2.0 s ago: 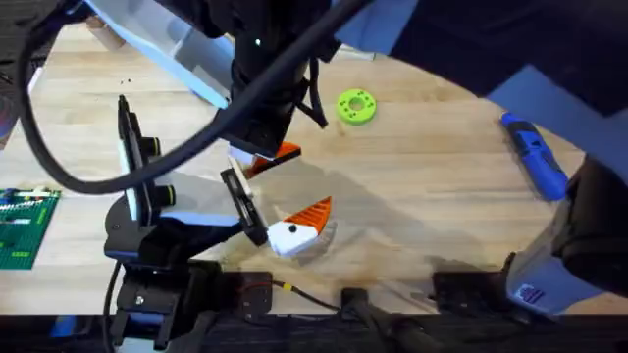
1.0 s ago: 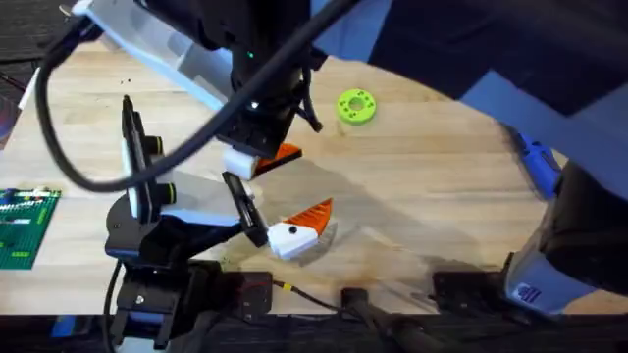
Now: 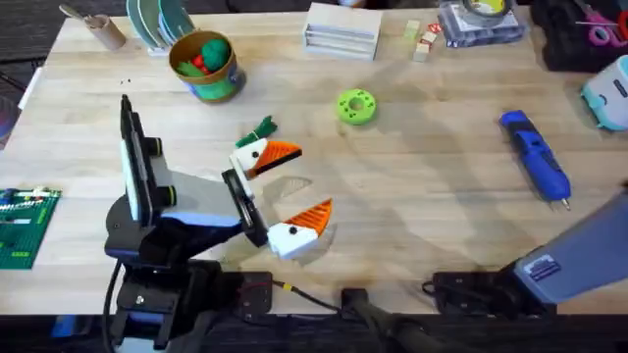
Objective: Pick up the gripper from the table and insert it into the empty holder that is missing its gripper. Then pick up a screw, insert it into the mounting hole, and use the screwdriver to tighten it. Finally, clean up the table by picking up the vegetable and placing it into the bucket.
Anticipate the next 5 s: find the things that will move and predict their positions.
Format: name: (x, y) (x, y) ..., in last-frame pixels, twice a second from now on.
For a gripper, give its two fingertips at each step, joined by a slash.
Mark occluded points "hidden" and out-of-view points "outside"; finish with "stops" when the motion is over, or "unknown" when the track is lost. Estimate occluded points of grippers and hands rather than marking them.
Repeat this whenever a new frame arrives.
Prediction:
small black screw: (255, 154) (257, 157) (264, 174) (272, 188) stops
left gripper: (301, 151)/(332, 198) (303, 154)/(329, 195) (312, 167)/(320, 178) (320, 183)/(322, 186) (323, 188)/(325, 191) stops
right gripper: outside (516, 14)/(514, 24) (541, 46)/(540, 53) (575, 44)/(574, 49) (555, 78)/(538, 97) (535, 116)/(500, 135) (535, 126)/(495, 145) (531, 127)/(500, 143) (527, 128)/(506, 140) (525, 128)/(508, 138) (533, 121)/(514, 131)

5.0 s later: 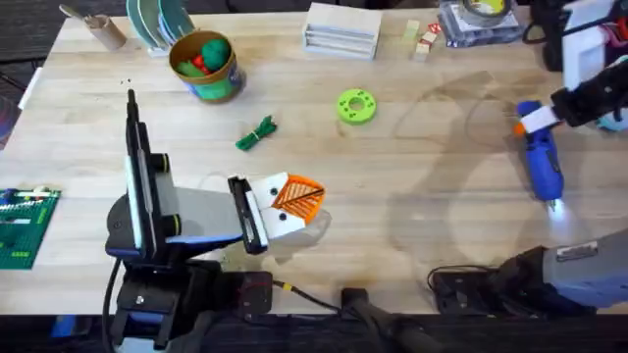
blue electric screwdriver: (542, 153) (572, 114) (541, 82) (490, 58) (359, 66) (279, 77) (277, 94) (273, 104) (288, 74) (351, 38) (419, 74)
right gripper: (533, 121)/(514, 131) (571, 80)/(553, 90) (553, 38)/(543, 48) (511, 5)/(504, 19) (379, 11)/(348, 46) (298, 22)/(254, 70) (293, 40)/(252, 88) (288, 52)/(249, 98) (306, 32)/(269, 60) (367, 4)/(335, 22) (411, 47)/(394, 72)

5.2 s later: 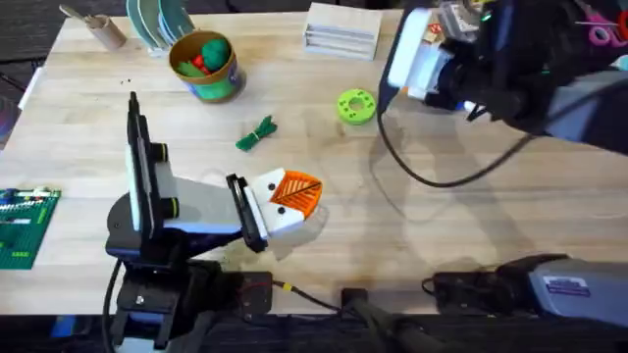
blue electric screwdriver: (442, 91) (446, 108) (444, 102) stops
small black screw: (271, 186) (271, 186) (265, 170) (247, 159) (222, 152) (196, 145) (167, 136) hidden hidden hidden hidden
left gripper: (321, 180)/(322, 183) (321, 180)/(322, 183) (314, 168)/(330, 200) (297, 156)/(325, 196) (273, 144)/(311, 177) (250, 133)/(298, 158) (209, 118)/(270, 128) (199, 107)/(258, 115) (221, 101)/(269, 125) (237, 108)/(275, 143) (244, 119)/(280, 154)
right gripper: (422, 73)/(412, 94) (422, 75)/(411, 120) (416, 67)/(398, 106) (413, 61)/(390, 94) (410, 57)/(385, 81) (408, 53)/(381, 69) (407, 51)/(379, 64) stops

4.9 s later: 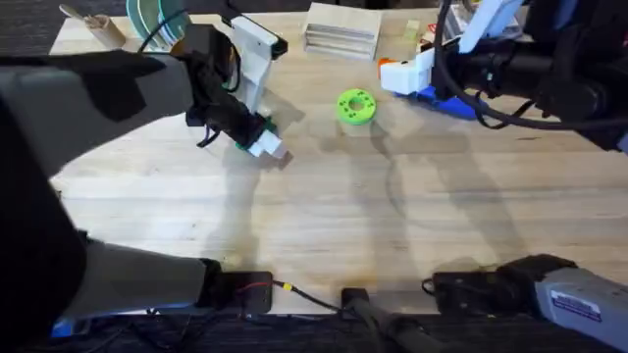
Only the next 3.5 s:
green toy vegetable bundle: (256, 133) (256, 133) (257, 136) (237, 50) (184, 28) (188, 50) (193, 56) (195, 58)
left gripper: (242, 118)/(282, 155) (248, 125)/(274, 148) (255, 132)/(266, 143) (232, 46)/(241, 56) (180, 27)/(191, 30) (184, 47)/(195, 49) (173, 34)/(207, 32) (145, 29)/(193, 34)
right gripper: (407, 51)/(379, 64) (407, 51)/(379, 64) (407, 51)/(379, 64) (407, 51)/(379, 64) (407, 51)/(379, 64) (407, 51)/(379, 64) (402, 61)/(379, 69) (397, 64)/(386, 71)

